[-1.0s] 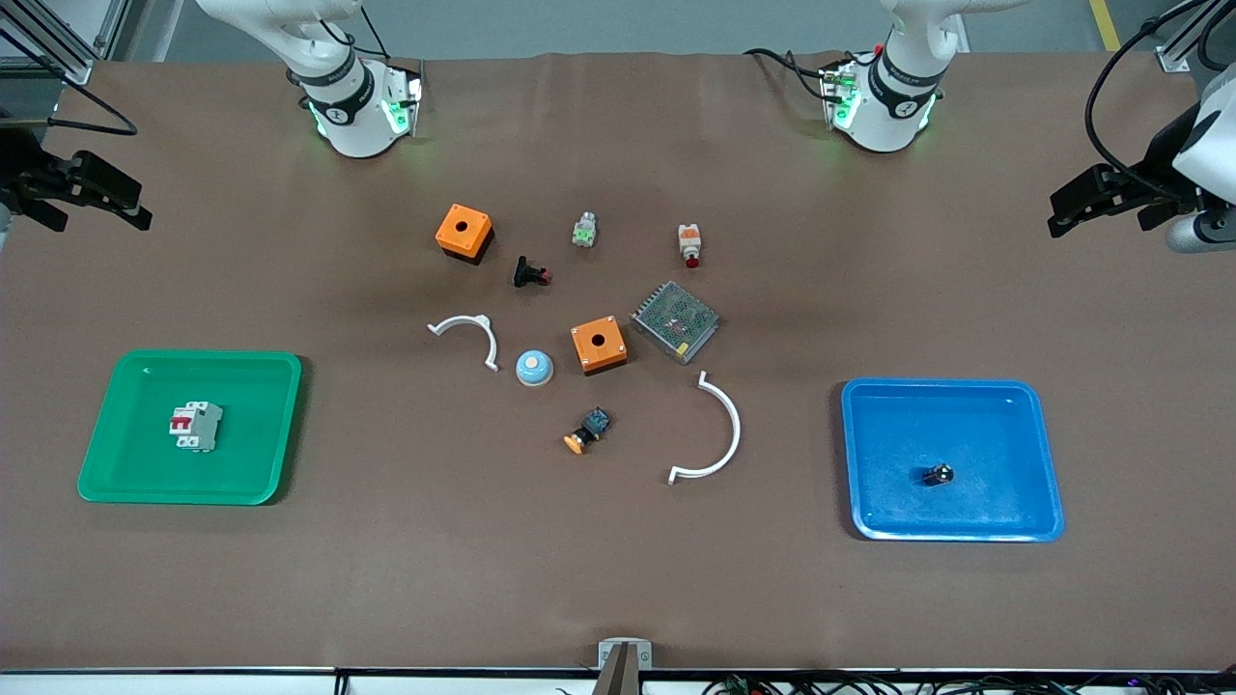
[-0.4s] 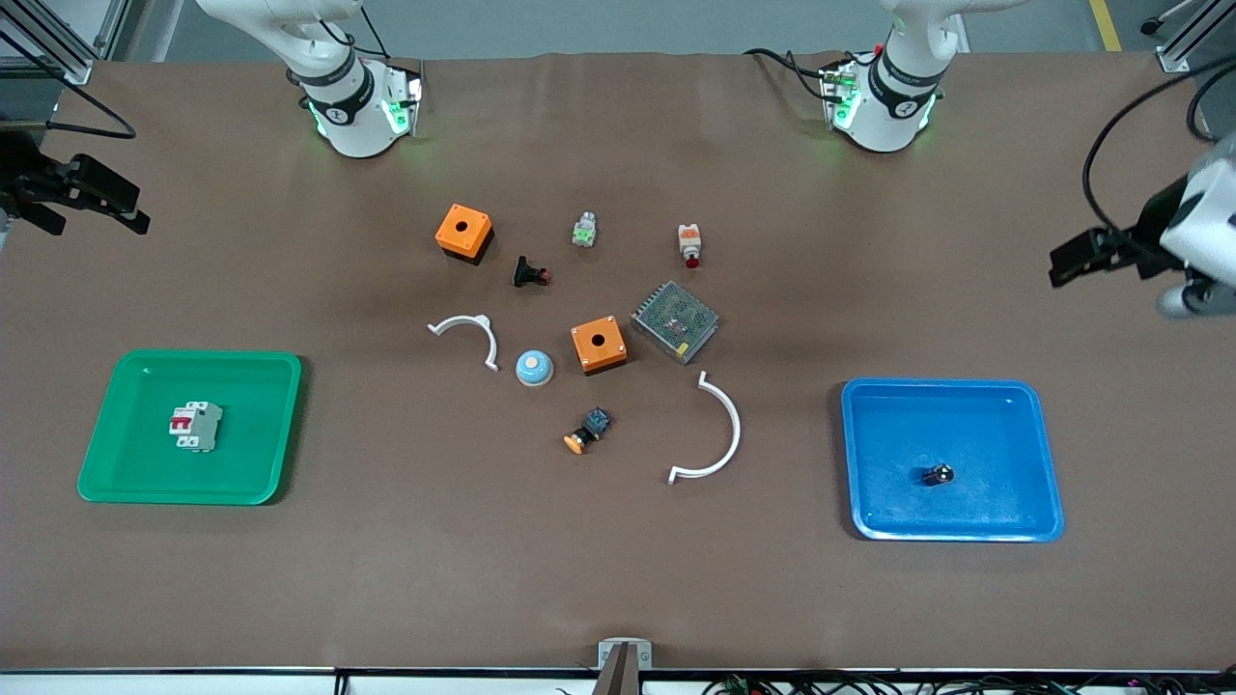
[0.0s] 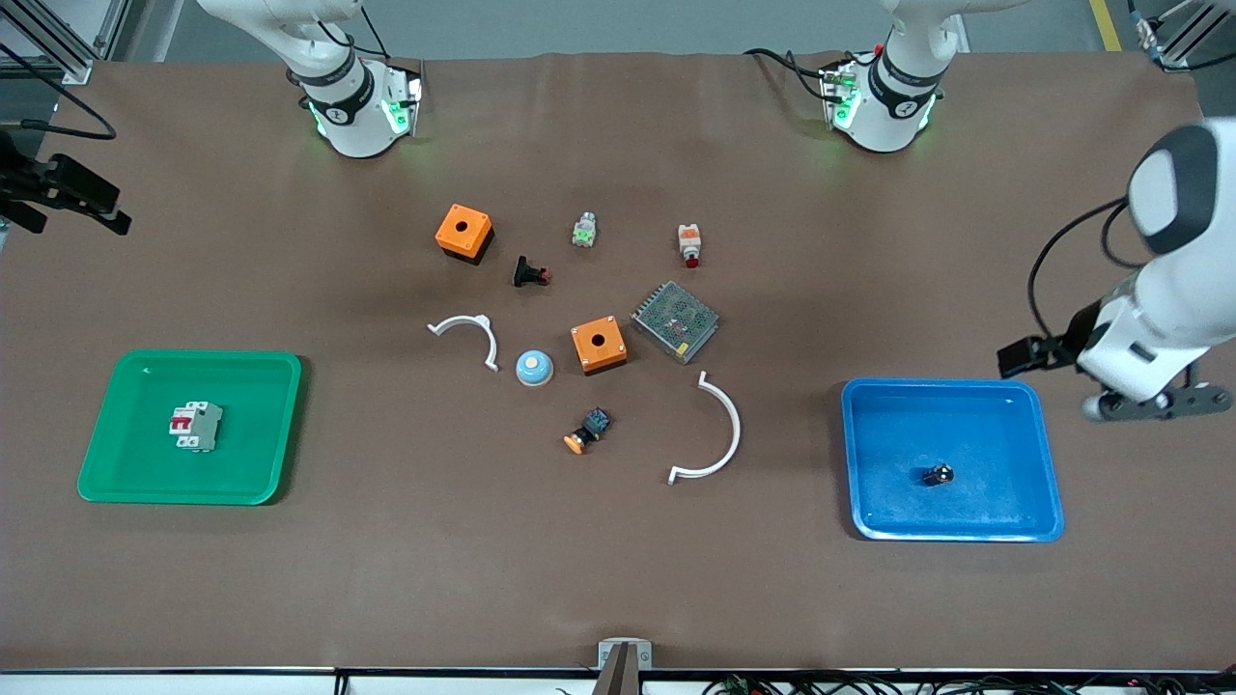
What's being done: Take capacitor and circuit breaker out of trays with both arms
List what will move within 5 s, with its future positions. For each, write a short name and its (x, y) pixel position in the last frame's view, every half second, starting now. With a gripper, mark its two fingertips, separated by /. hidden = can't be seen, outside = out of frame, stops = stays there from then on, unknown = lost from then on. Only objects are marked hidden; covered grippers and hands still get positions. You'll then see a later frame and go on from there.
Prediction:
white circuit breaker with red switches: (195, 425) (195, 425) (195, 425) (195, 425) (195, 425) (195, 425) (199, 425) (214, 425) (346, 423) (389, 423) (410, 423)
small black capacitor: (937, 475) (937, 475) (937, 475) (937, 475) (937, 475) (916, 459) (853, 425) (738, 389) (683, 383) (655, 379) (645, 381)
robot's left gripper: (1006, 371)/(1075, 365) (957, 430)/(1014, 424) (931, 450)/(978, 443) (926, 469)/(964, 463) (928, 477)/(949, 474) (926, 475)/(945, 472) (853, 430)/(873, 425) (753, 398)/(771, 389) (701, 386)/(718, 376) (674, 380)/(691, 370) (665, 383)/(680, 373)
robot's right gripper: (48, 227)/(126, 228) (63, 295)/(135, 300) (68, 392)/(130, 398) (116, 429)/(172, 428) (153, 437)/(204, 432) (173, 432)/(216, 428) (183, 436)/(204, 434) (201, 430)/(224, 428) (341, 423)/(363, 423) (384, 422)/(405, 424) (404, 423)/(424, 425)

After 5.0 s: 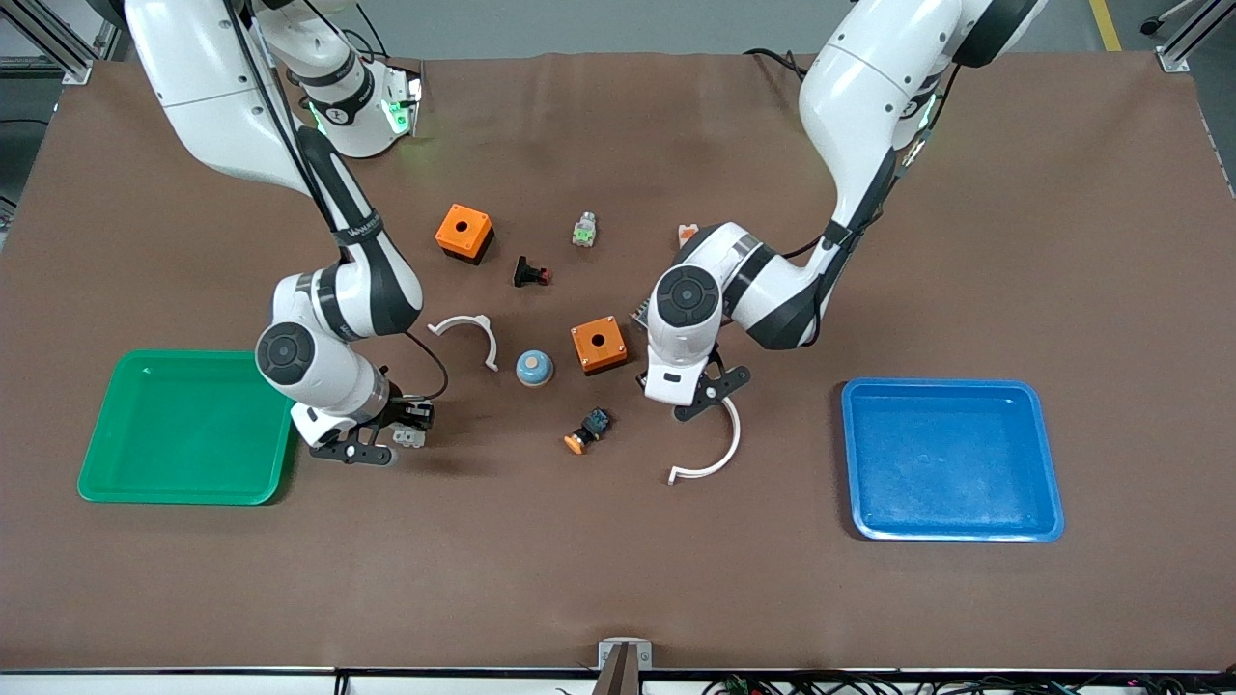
robot's left gripper: (665, 383)/(681, 373) (654, 395)/(669, 386) (652, 419)/(694, 396) (782, 449)/(839, 423) (900, 420)/(969, 394) (997, 370)/(1076, 352) (1067, 284)/(1149, 274) (1065, 224)/(1145, 216) (1055, 221)/(1135, 214) stops
robot's right gripper: (403, 423)/(424, 425) (398, 424)/(429, 428) (365, 417)/(417, 423) (259, 401)/(320, 401) (161, 364)/(226, 366) (101, 349)/(174, 353) (100, 331)/(172, 336) (70, 314)/(143, 319) (79, 272)/(151, 280) (65, 246)/(135, 255) (67, 230)/(140, 238)

